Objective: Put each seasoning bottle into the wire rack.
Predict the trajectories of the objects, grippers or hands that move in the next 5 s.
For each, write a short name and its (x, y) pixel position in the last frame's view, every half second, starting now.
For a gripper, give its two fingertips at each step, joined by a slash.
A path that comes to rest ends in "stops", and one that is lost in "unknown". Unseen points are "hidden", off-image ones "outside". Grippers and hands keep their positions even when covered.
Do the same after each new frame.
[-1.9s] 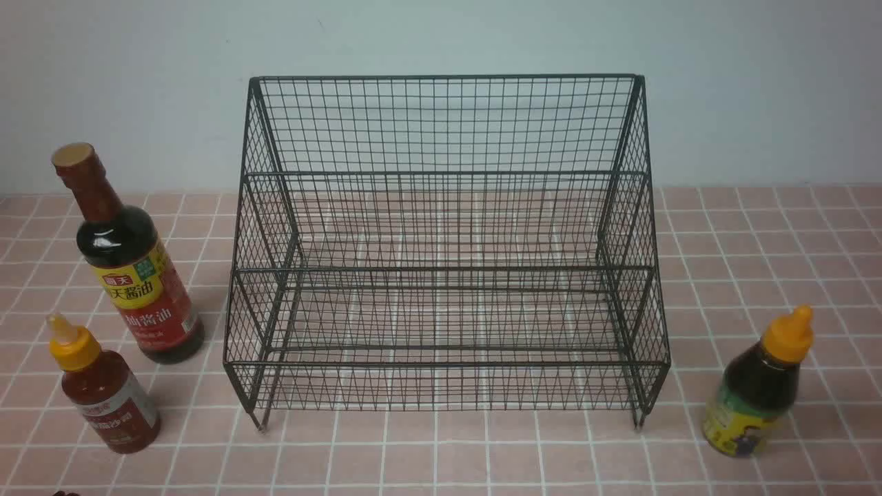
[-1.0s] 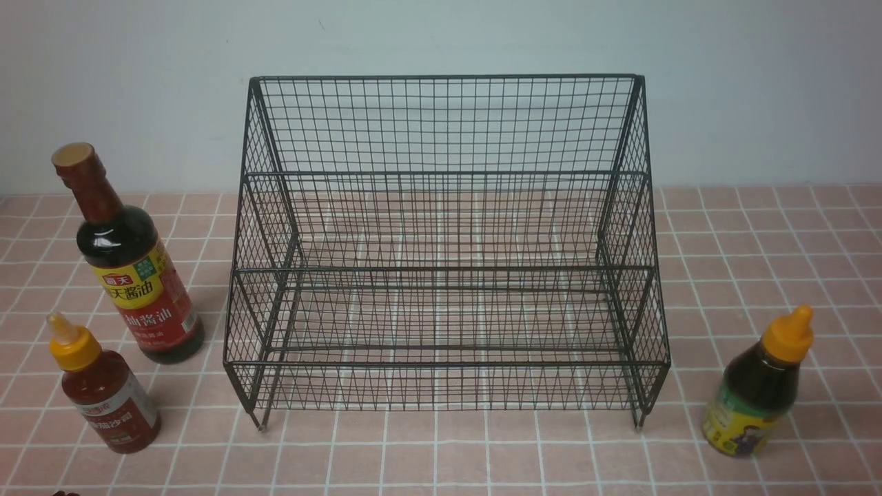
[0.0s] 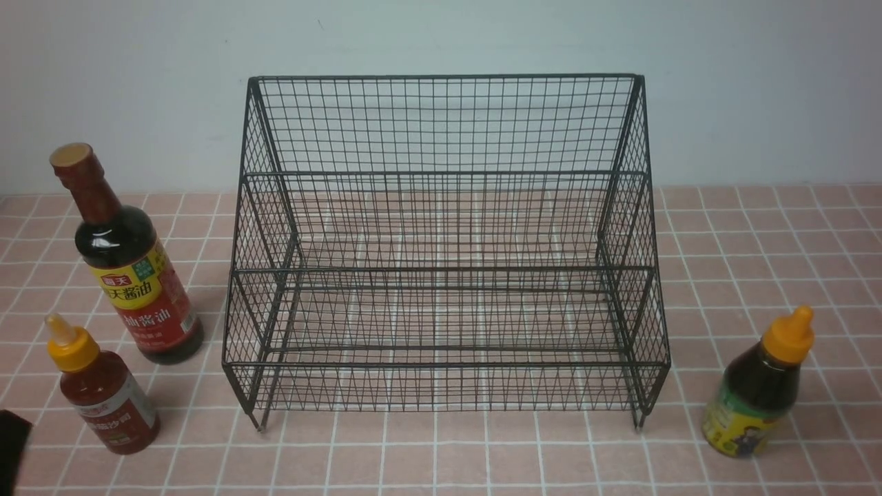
dark sauce squeeze bottle with green and yellow label: (757, 387) (757, 387) (757, 387) (757, 387) (757, 387) (749, 332) (768, 232) (685, 216) (590, 248) (576, 296) (574, 308)
left gripper: (4, 412)/(29, 424) (21, 366)/(27, 408) (38, 321)/(26, 391) (50, 288)/(25, 376) (58, 307)/(29, 390) (60, 314)/(31, 394) (62, 315)/(32, 395) (65, 322)/(33, 402) (67, 330)/(35, 408) (70, 340)/(37, 417) (102, 338)/(75, 430)
right gripper: outside outside outside (872, 314)/(879, 289) (786, 326)/(813, 311) (758, 277)/(788, 262) (786, 139)/(816, 116) (703, 123)/(730, 102) (588, 175)/(613, 156) (573, 238)/(599, 215) (573, 251)/(599, 229)

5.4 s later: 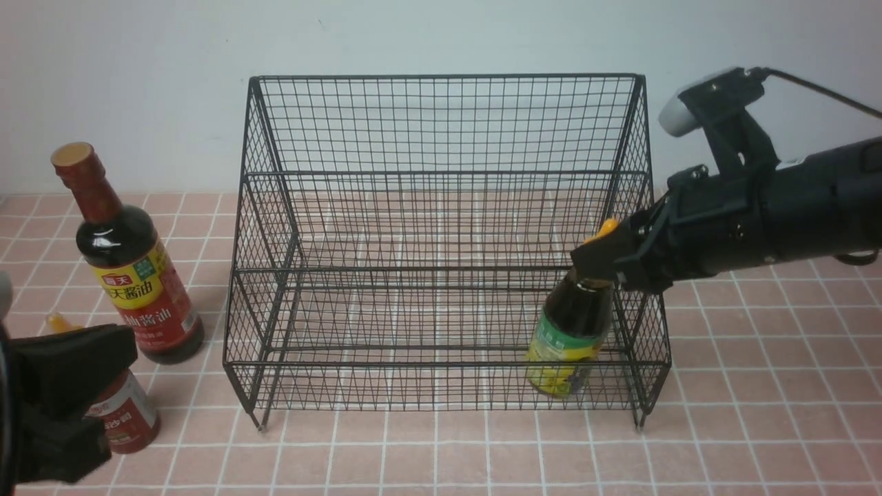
left gripper: (127, 336)/(105, 441) (125, 352)/(107, 459) (123, 367)/(109, 478) (121, 376)/(110, 489) (121, 376)/(110, 489) (121, 376)/(110, 489) (123, 376)/(111, 489) (126, 378)/(113, 491) stops

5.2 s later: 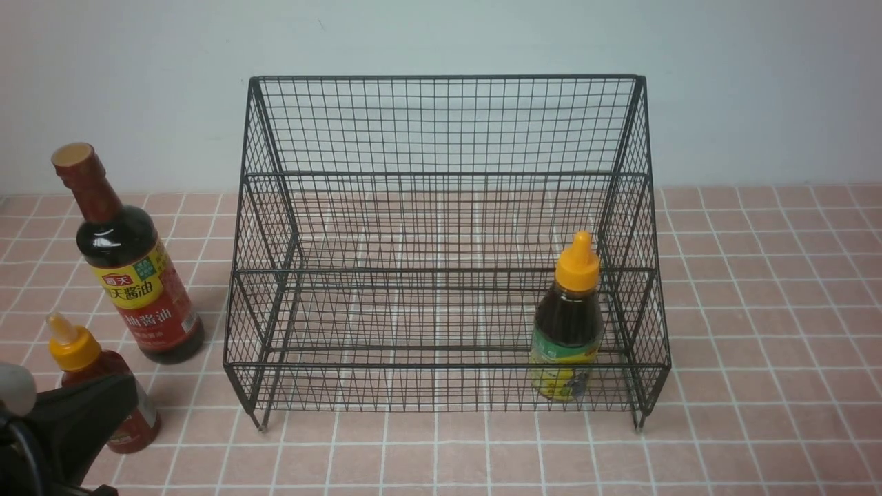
left gripper: (128, 382)/(114, 493) (141, 382)/(139, 453) (153, 383)/(163, 413) (106, 347)/(121, 364) outside outside outside (21, 420)/(43, 437) (29, 385)/(73, 417) (37, 349)/(103, 397) (62, 330)/(113, 375)

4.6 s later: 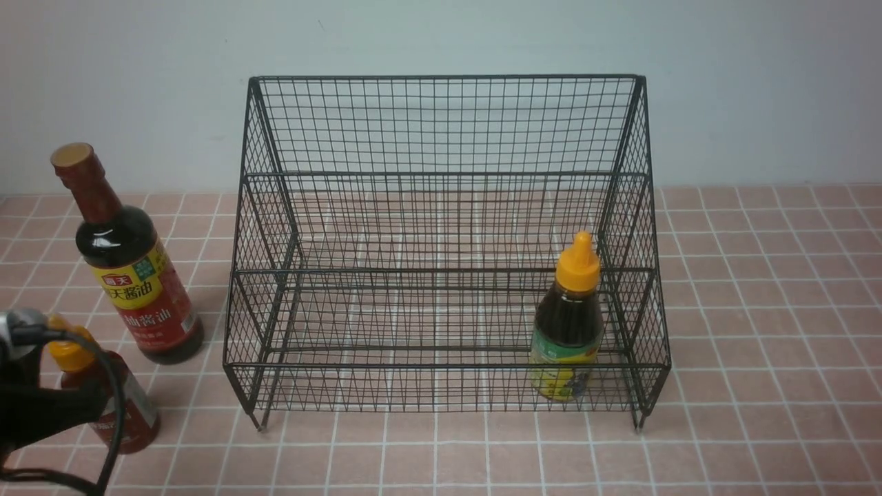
red sauce squeeze bottle with yellow cap: (105, 390) (105, 390) (108, 389) (107, 390) (93, 375) (79, 302) (175, 253) (276, 276) (306, 318) (316, 334) (317, 336)
left gripper: (39, 344)/(108, 394) (66, 328)/(114, 372) (87, 319)/(131, 361) (82, 323)/(137, 360) (64, 308)/(119, 360) (35, 204)/(82, 294) (134, 139)/(167, 245) (260, 178)/(280, 273) (299, 242)/(320, 313) (319, 266)/(335, 327) (189, 176)/(210, 273)

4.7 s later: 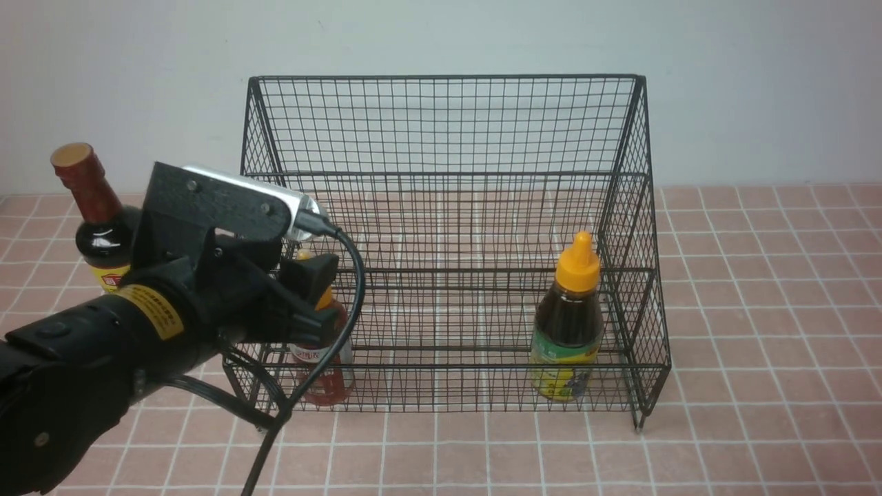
tall soy sauce bottle: (132, 263) (132, 263) (132, 263) (132, 263) (132, 263) (132, 263) (86, 152) (120, 48) (234, 47) (281, 130) (301, 163)
left gripper: (331, 263)/(336, 325) (66, 99)/(99, 227) (16, 168)/(30, 196) (52, 167)/(68, 197) (88, 166)/(106, 199) (124, 165)/(143, 201) (55, 47)/(88, 59) outside outside (320, 0)/(339, 14) (328, 15)/(358, 44)

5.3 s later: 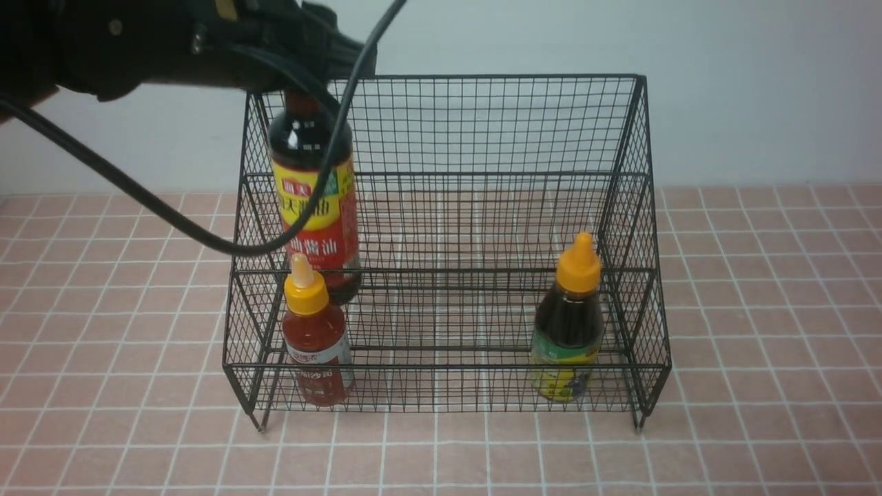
tall soy sauce bottle: (313, 183) (321, 218) (338, 231) (354, 230) stops
left gripper: (333, 25)/(369, 62) (333, 87)/(368, 120) (347, 103)/(382, 135) (331, 33)/(351, 63) outside outside outside outside (58, 493)/(73, 495) stops

